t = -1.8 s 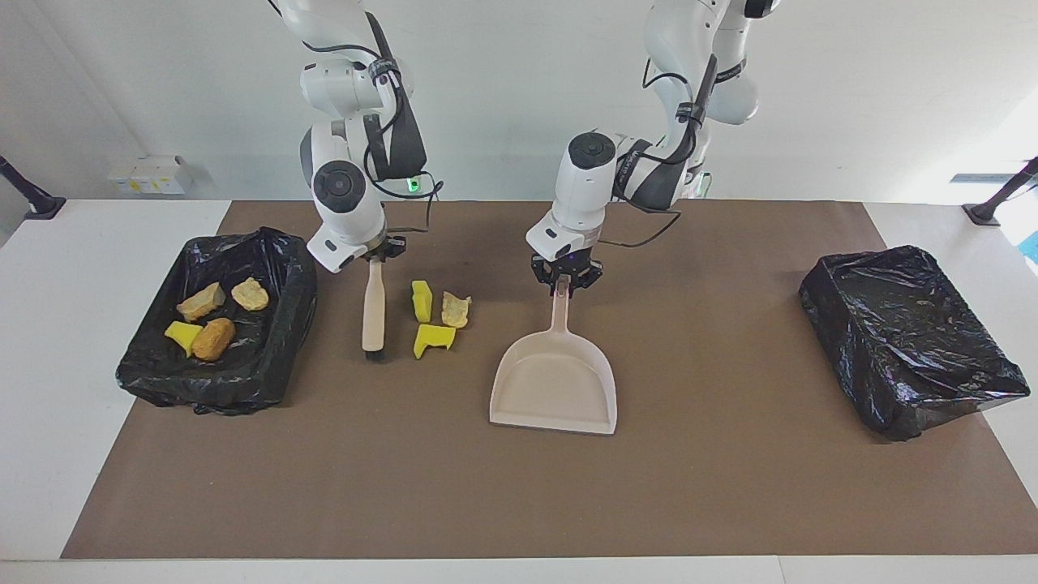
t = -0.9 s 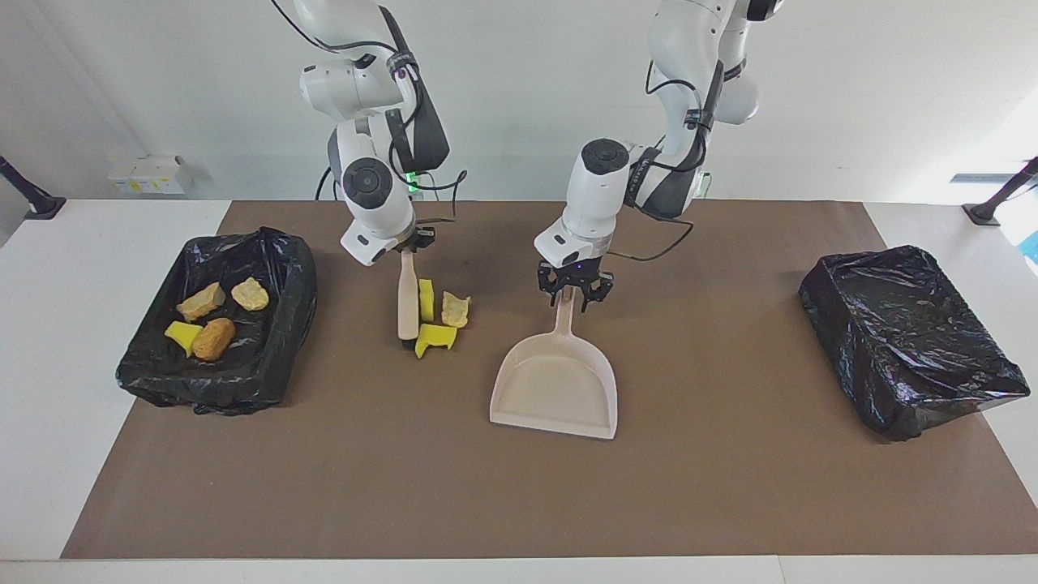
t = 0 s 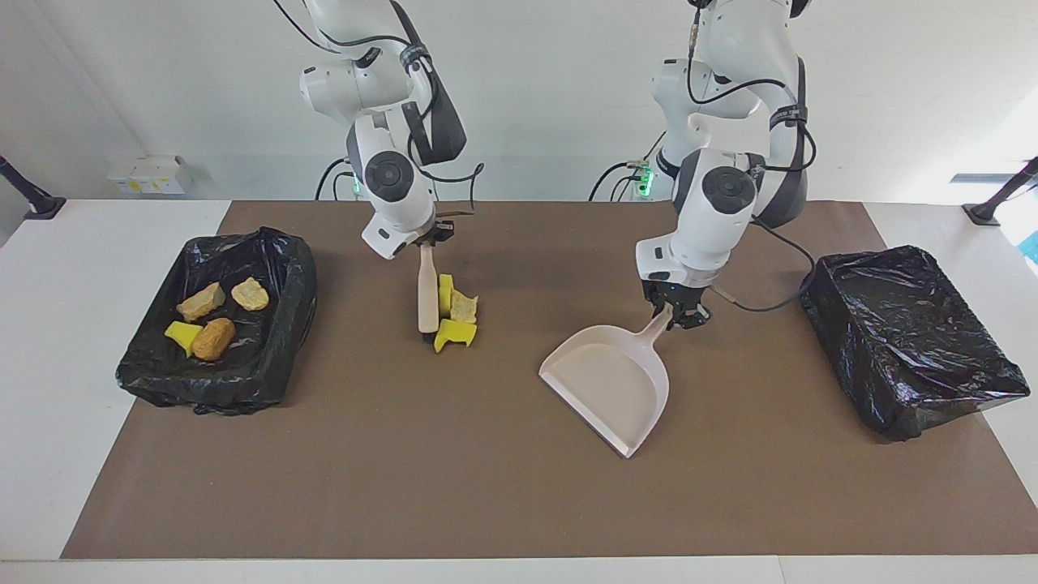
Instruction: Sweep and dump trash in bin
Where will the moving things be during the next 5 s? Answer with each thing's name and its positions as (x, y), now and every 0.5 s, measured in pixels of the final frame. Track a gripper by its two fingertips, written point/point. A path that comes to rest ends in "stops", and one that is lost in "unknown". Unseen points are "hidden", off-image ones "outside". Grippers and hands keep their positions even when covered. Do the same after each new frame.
beige hand brush: (427, 290) (451, 285) (492, 276) (509, 276) (526, 272) (507, 263) (509, 255) (532, 255) (531, 256) (524, 250) (524, 250)
pale pink dustpan: (610, 380) (609, 348) (576, 303) (573, 304) (571, 309) (597, 313) (662, 312) (778, 299) (859, 274) (918, 269) (969, 290)
yellow-green sponge piece: (444, 294) (466, 288) (513, 282) (528, 284) (557, 295) (578, 298) (640, 296) (747, 282) (824, 257) (877, 254) (913, 278)
notched yellow-green sponge piece: (454, 334) (480, 328) (516, 326) (530, 329) (559, 337) (582, 341) (649, 342) (778, 331) (855, 304) (914, 302) (971, 324)
tan crumpled scrap: (464, 307) (486, 300) (522, 298) (537, 301) (570, 310) (595, 313) (660, 312) (778, 297) (854, 273) (906, 270) (926, 301)
robot's left gripper: (665, 319)/(676, 330) (660, 302)/(664, 315) (639, 288)/(641, 300) (620, 285)/(622, 297) (636, 296)/(638, 309) (696, 310)/(698, 322) (758, 297)/(762, 311) (859, 277)/(867, 290) (942, 249)/(950, 263) (1013, 228)/(1023, 241) outside
robot's right gripper: (425, 242)/(437, 241) (453, 238)/(465, 236) (489, 232)/(500, 230) (532, 230)/(542, 229) (521, 219)/(532, 218) (490, 211)/(502, 210) (522, 207)/(533, 207) (524, 213)/(535, 213) (524, 219)/(536, 218) (517, 220)/(556, 218) (473, 227)/(515, 225)

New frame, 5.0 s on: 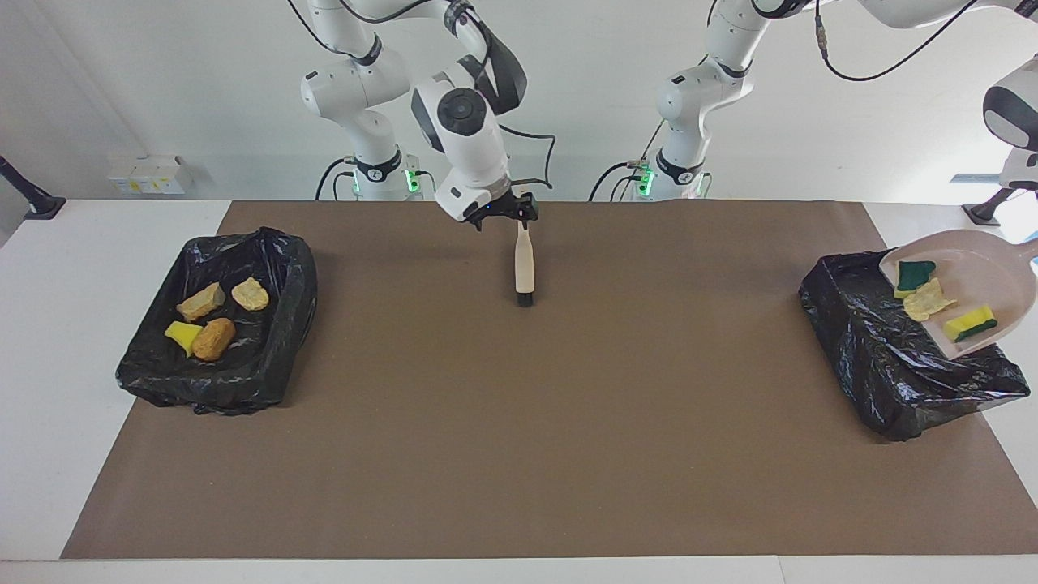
pale pink dustpan: (968, 289) (985, 292) (1002, 272) (991, 258) (921, 264) (722, 306) (647, 336) (574, 399) (537, 412) stops
notched yellow-green sponge piece: (970, 323) (968, 339) (934, 365) stops
robot's left gripper: outside outside outside outside (934, 210)/(950, 222) (768, 232)/(784, 241) (678, 258)/(695, 264) (585, 326)/(600, 331) (541, 341)/(558, 345) (590, 343)/(638, 349) (677, 339)/(728, 343)
robot's right gripper: (480, 228)/(523, 226) (358, 238)/(405, 231) (246, 275)/(298, 269) (220, 243)/(277, 245) (194, 173)/(253, 178) (205, 183)/(264, 187) (205, 183)/(263, 187) (224, 185)/(284, 187) (216, 184)/(277, 188) (217, 184)/(277, 188) (228, 186)/(287, 187)

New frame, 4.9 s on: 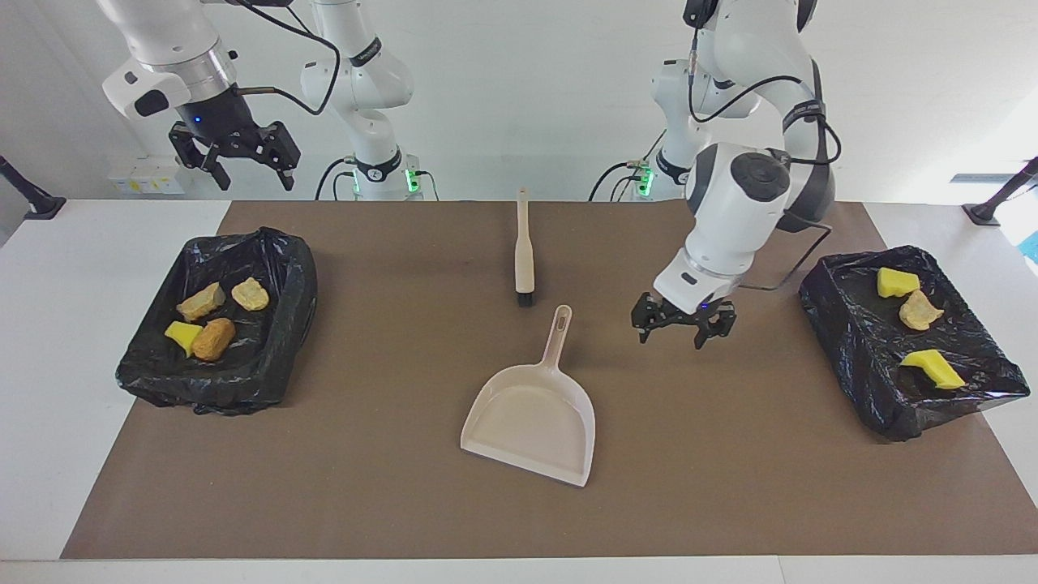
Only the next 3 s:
robot's left gripper: (648, 341)/(699, 346) (750, 313)/(803, 317) (797, 265)/(849, 268) (814, 232)/(865, 232) (796, 231)/(848, 232) (801, 234)/(854, 238) (803, 235)/(858, 239)

